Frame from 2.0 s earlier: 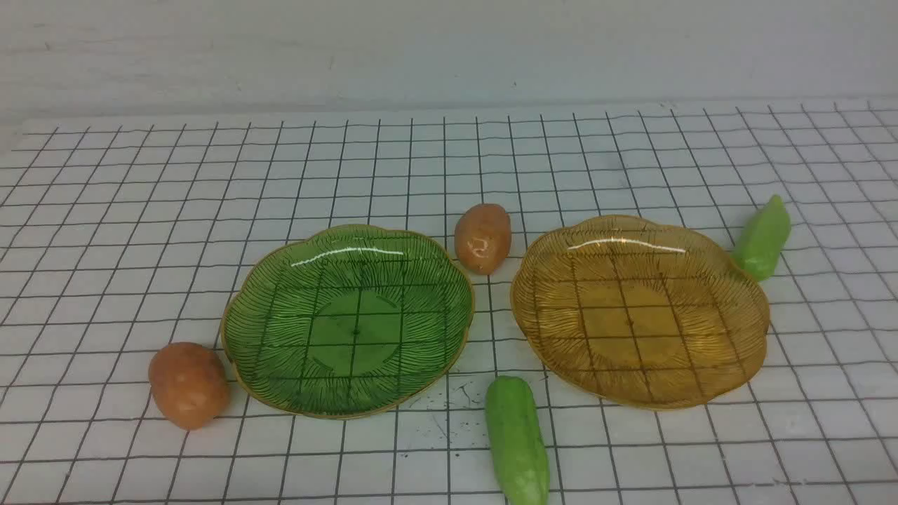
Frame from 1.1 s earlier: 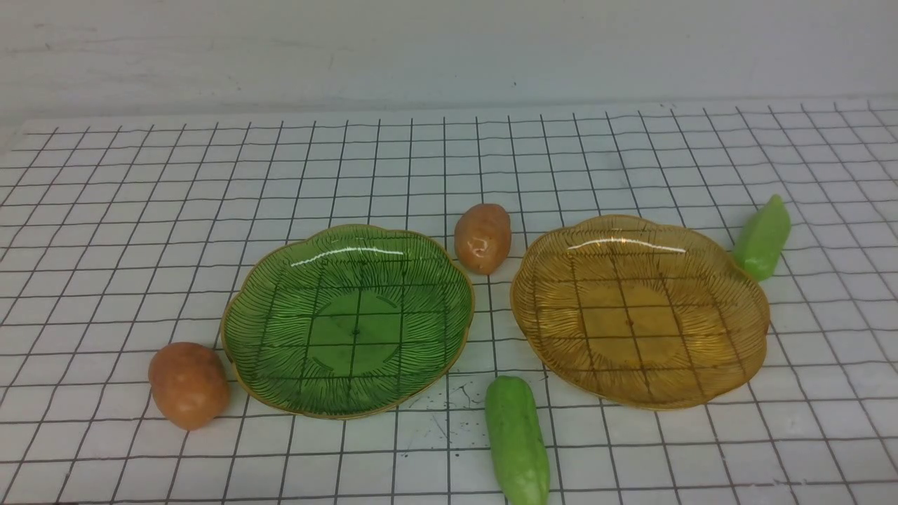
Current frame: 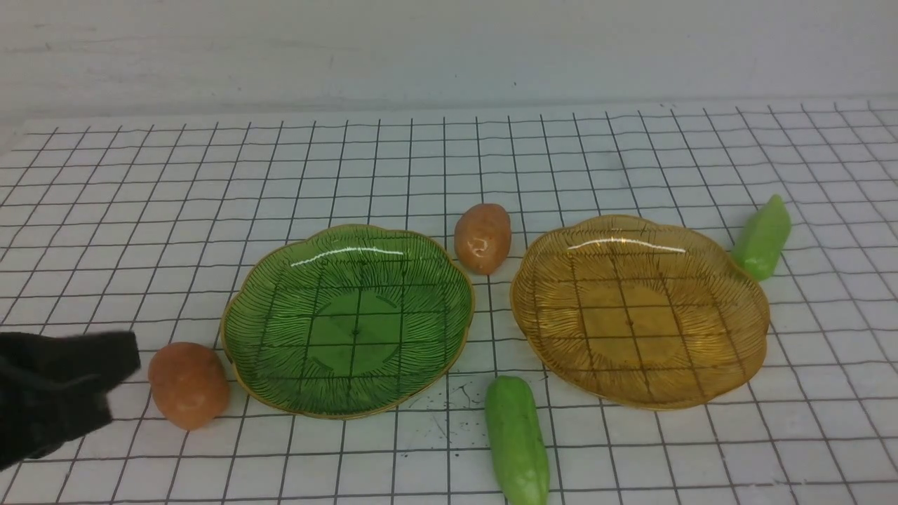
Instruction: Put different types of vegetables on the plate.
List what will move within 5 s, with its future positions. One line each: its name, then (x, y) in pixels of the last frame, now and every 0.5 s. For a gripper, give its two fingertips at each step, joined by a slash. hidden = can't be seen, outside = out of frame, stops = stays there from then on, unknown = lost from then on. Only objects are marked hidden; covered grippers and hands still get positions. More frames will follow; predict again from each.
brown potato: (189, 384) (189, 384) (189, 384) (180, 387) (331, 286) (507, 275) (577, 306) (603, 320) (601, 323) (599, 324) (608, 331)
brown potato: (483, 238) (483, 238) (483, 238) (483, 238) (483, 238) hidden (483, 238) (484, 239) (486, 241) (501, 209) (581, 198)
robot's left gripper: (127, 351)/(127, 351) (142, 361)/(145, 361) (165, 345)/(189, 338) (150, 382)/(217, 361) (185, 267)/(244, 261) (561, 275)/(615, 295) (561, 289)/(625, 317) (440, 165)/(486, 171) (465, 205)/(507, 213) (480, 208)/(513, 212) (613, 174)/(617, 175)
robot's right gripper: outside outside outside outside outside (888, 432)/(888, 432) (887, 440)/(887, 440) (890, 451)/(890, 451) (890, 468)/(890, 468) (890, 476)/(890, 476) (890, 480)/(890, 480)

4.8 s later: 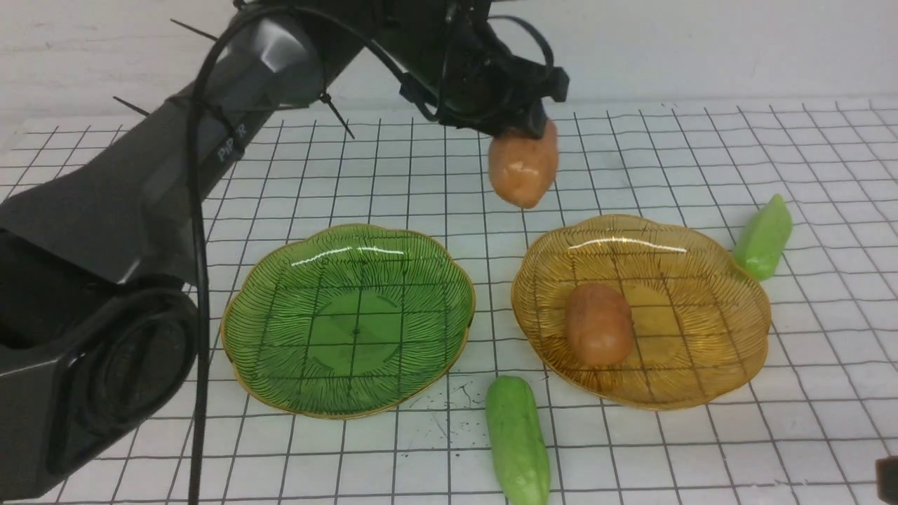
brown potato: (599, 324) (620, 342) (619, 344) hidden hidden hidden (615, 348) stops
brown potato: (523, 161) (666, 254) (678, 296) (666, 294) (654, 293) hidden hidden hidden (644, 292) stops
green cucumber: (518, 442) (518, 442) (518, 442) (518, 442) (518, 442) (518, 442) (526, 440) (440, 375) (366, 328) (328, 332) (297, 335)
robot's left gripper: (506, 131)/(539, 132) (667, 241)/(677, 244) (589, 164)/(589, 164) (413, 217)/(413, 217) (253, 368)/(253, 368) (42, 414)/(42, 414) outside outside outside outside outside
robot's right gripper: (890, 481)/(890, 481) (891, 485)/(891, 485) (895, 499)/(895, 499) (804, 426)/(804, 426) (613, 439)/(620, 437) (505, 449)/(562, 427) (506, 460)/(546, 446) (372, 270)/(415, 265) (344, 311)/(405, 296) (582, 79)/(612, 70) (791, 86)/(822, 94)

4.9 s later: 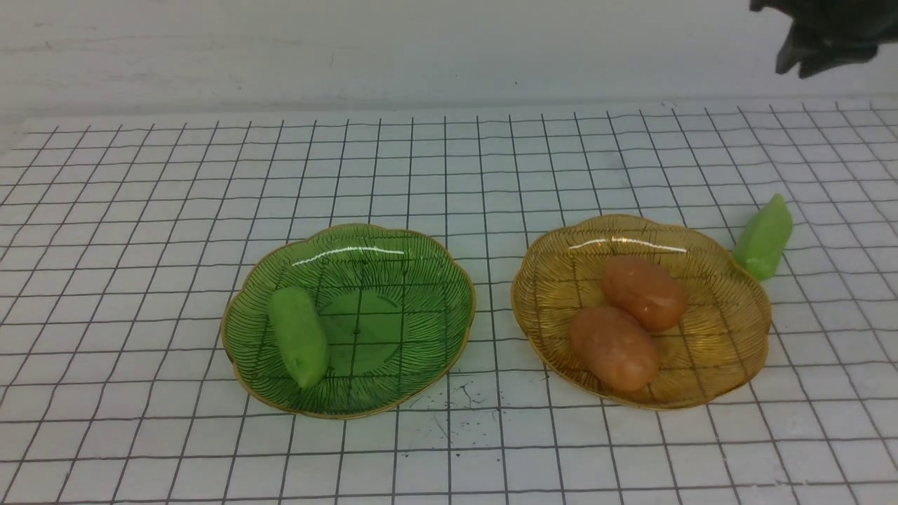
green cucumber: (762, 240) (762, 240) (764, 238) (765, 56) (623, 141) (482, 226) (341, 311) stops
robot's right gripper: (781, 66)/(800, 70) (741, 198)/(801, 216) (742, 230)/(781, 241) (732, 22)/(767, 44) (412, 167)/(453, 167) (364, 274)/(415, 261) outside outside outside outside outside

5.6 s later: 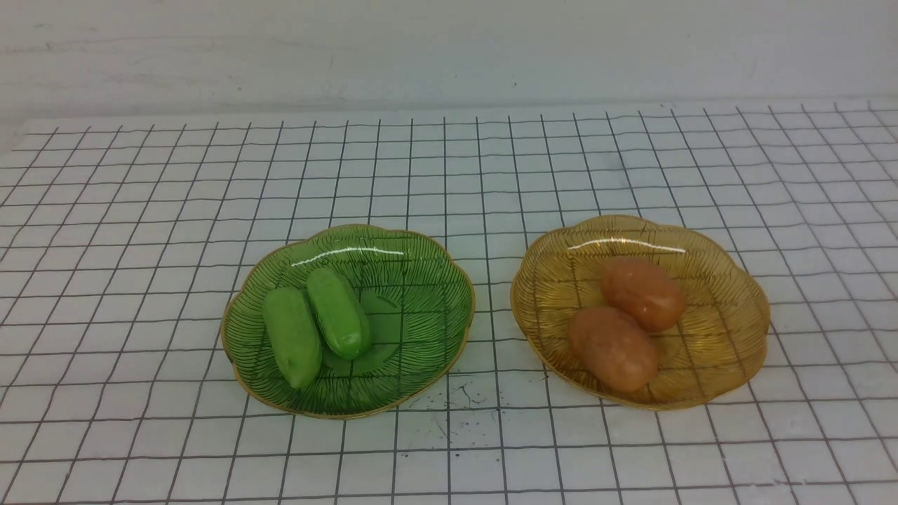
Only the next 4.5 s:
robot's left gripper: outside (83, 498)/(83, 498) outside stops

